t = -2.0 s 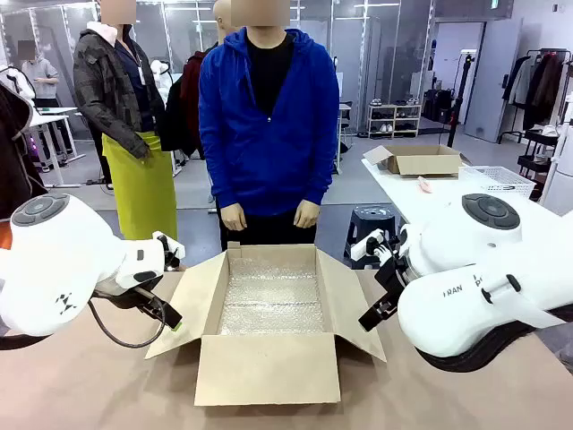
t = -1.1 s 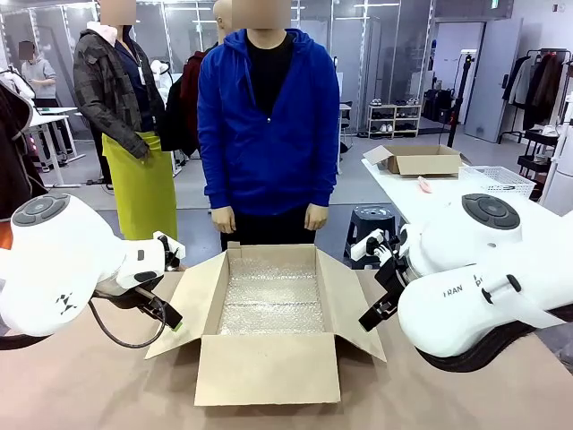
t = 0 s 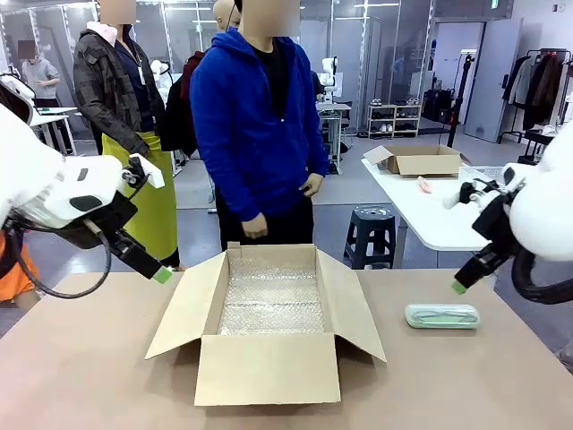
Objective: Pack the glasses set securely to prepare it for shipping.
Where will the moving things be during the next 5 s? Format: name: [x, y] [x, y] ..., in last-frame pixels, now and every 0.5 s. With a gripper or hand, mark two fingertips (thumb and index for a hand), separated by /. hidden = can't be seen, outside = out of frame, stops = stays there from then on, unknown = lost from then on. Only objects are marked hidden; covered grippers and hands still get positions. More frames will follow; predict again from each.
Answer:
green glasses case: [442, 316] [442, 316] [442, 316] [442, 316] [442, 316] [442, 316] [442, 316] [442, 316] [442, 316] [444, 312] [447, 301]
pink glasses case: [424, 185] [424, 185] [424, 185] [424, 185] [426, 182] [428, 179] hidden [399, 143] [397, 139] [399, 145] [397, 155]
hand on the left: [267, 232]/[261, 237] [315, 225]/[308, 231] outside outside outside outside outside [409, 134]/[405, 141] [402, 134]/[397, 141] [404, 140]/[402, 147] [393, 150]/[397, 159]
hand on the right: [300, 188]/[305, 195] [331, 195]/[333, 201] [367, 190]/[367, 197] [404, 183]/[402, 191] [421, 176]/[418, 185] [424, 172]/[419, 181] outside [388, 146]/[391, 153] [382, 144]/[389, 151] [385, 146]/[392, 155] [386, 146]/[392, 163]
robot's right gripper: [489, 269]/[459, 289] [496, 268]/[465, 287] [492, 269]/[471, 292] [475, 260]/[480, 286] [446, 268]/[451, 293] [447, 268]/[452, 294] [435, 292]/[446, 316] [436, 303]/[448, 326] [436, 315]/[446, 335] [438, 321]/[443, 330] [441, 301]/[450, 316]

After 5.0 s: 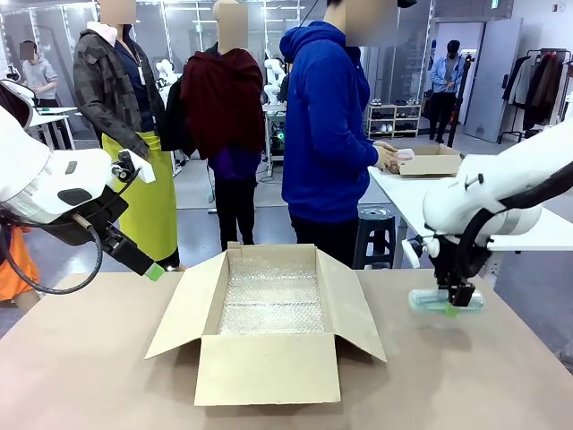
green glasses case: [447, 301] [448, 264] [445, 264] [428, 255] [360, 220] [319, 238] [284, 256] [276, 269] [277, 277] [277, 283] [277, 287]
pink glasses case: [397, 155] [410, 150] [407, 151] [405, 157] [404, 170] hidden hidden [400, 155] [396, 160] [391, 164] [387, 167]
hand on the left: [393, 150]/[397, 159] [404, 148]/[409, 158] [405, 149]/[408, 159] [402, 159]/[403, 168] outside outside outside [396, 151]/[401, 158] [397, 163]/[403, 168] [387, 166]/[393, 172] [380, 167]/[386, 174]
hand on the right: [386, 146]/[392, 163] [399, 142]/[403, 160] [402, 143]/[400, 164] [406, 146]/[404, 161] [395, 173]/[406, 181] outside outside [397, 146]/[400, 158] [396, 152]/[399, 163] [390, 157]/[395, 168] [386, 160]/[392, 170]
robot's right gripper: [441, 301]/[450, 316] [442, 268]/[449, 283] [439, 267]/[446, 282] [421, 255]/[428, 270] [350, 222]/[356, 234] [307, 234]/[310, 244] [282, 257]/[284, 268] [274, 270]/[276, 281] [275, 280]/[277, 292] stops

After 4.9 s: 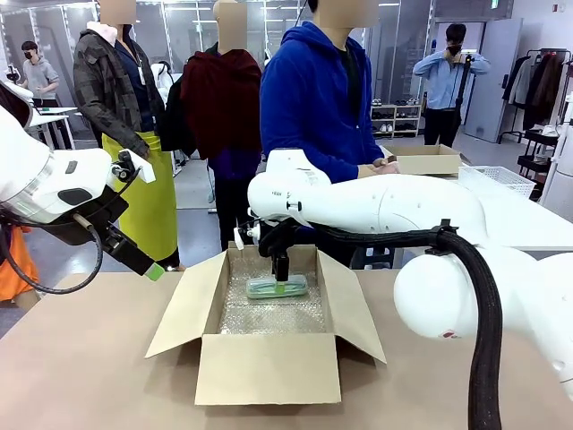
robot's right gripper: [275, 276]/[278, 292] [275, 275]/[278, 292] [276, 275]/[278, 292] [275, 248]/[277, 264] [291, 236]/[290, 252] [331, 244]/[320, 260] [397, 274]/[373, 286] [435, 269]/[399, 280] stops

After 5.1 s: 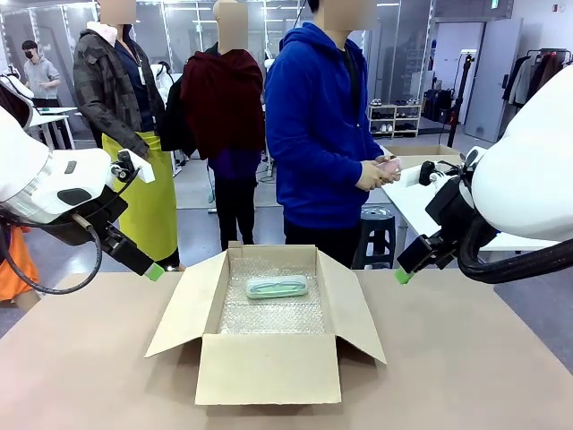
pink glasses case: [388, 168] [388, 168] [388, 168] [388, 170] [390, 173] [392, 189] [407, 221] [424, 262] [437, 305] [435, 310] [434, 311]
hand on the left: [381, 166]/[392, 177] [381, 167]/[392, 178] [381, 167]/[391, 178] [381, 167]/[393, 180] [384, 169]/[395, 183] [386, 188]/[393, 200] [405, 217]/[402, 231] [418, 252]/[413, 266] [433, 287]/[427, 306] [411, 255]/[406, 270] [355, 245]/[346, 252]
hand on the right: [389, 159]/[397, 177] [388, 159]/[397, 178] [388, 159]/[397, 178] [389, 160]/[397, 179] [391, 163]/[396, 182] [386, 177]/[390, 192] [377, 195]/[378, 207] outside outside outside [372, 207]/[372, 213]
robot's right gripper: [436, 267]/[400, 278] [436, 267]/[400, 278] [436, 267]/[400, 278] [436, 267]/[400, 278] [436, 267]/[400, 278] [436, 267]/[400, 278] [436, 267]/[400, 278] [436, 267]/[400, 278] [436, 267]/[400, 278] [436, 267]/[400, 278] [450, 263]/[413, 275]

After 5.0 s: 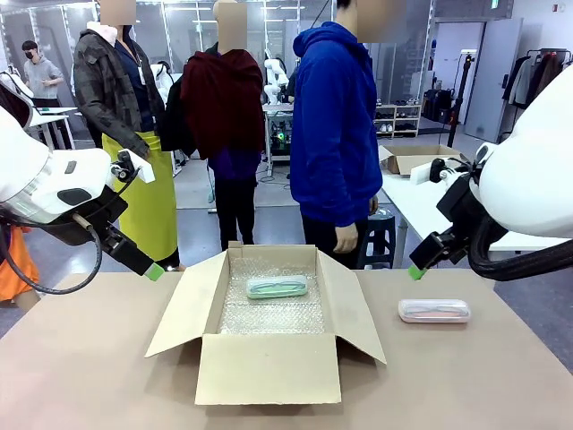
hand on the left: [355, 245]/[346, 252] [388, 219]/[381, 228] [408, 210]/[412, 214] [397, 198]/[399, 205] [403, 199]/[404, 207] [424, 211]/[429, 216] [438, 216]/[445, 219] [439, 212]/[447, 215] outside outside outside
hand on the right: [372, 207]/[372, 213] outside outside [394, 185]/[391, 197] outside outside outside outside [415, 168]/[418, 174] outside outside
robot's right gripper: [450, 263]/[413, 275] [464, 263]/[425, 273] [469, 256]/[430, 265] [474, 256]/[436, 262] [470, 259]/[434, 265] [460, 260]/[440, 275] [447, 264]/[442, 285] [444, 266]/[442, 288] [431, 282]/[440, 305] [431, 292]/[441, 314] [425, 303]/[435, 324]

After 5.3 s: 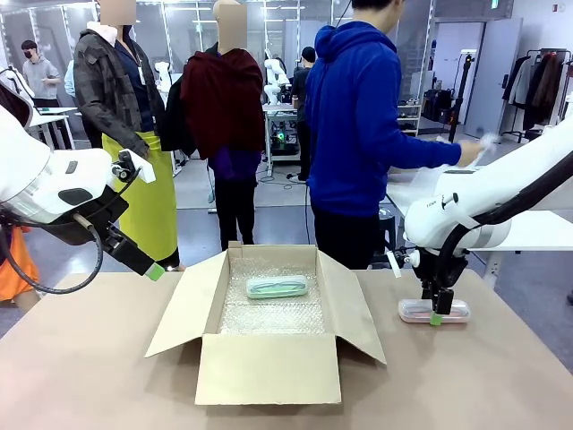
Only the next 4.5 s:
pink glasses case: [434, 311] [435, 290] [435, 270] [403, 251] [344, 243] [298, 260] [276, 284] [275, 301] [274, 310] [274, 312]
small brown cardboard box: [419, 160] [421, 162] [423, 163] [433, 177] [439, 185] [439, 185] [439, 185] hidden hidden hidden
robot's right gripper: [426, 307]/[434, 325] [428, 311]/[432, 323] [429, 277]/[435, 290] [404, 256]/[406, 270] [340, 242]/[339, 254] [289, 256]/[284, 268] [273, 287]/[268, 299] [271, 304]/[266, 318] [273, 301]/[269, 319] [274, 299]/[269, 319]

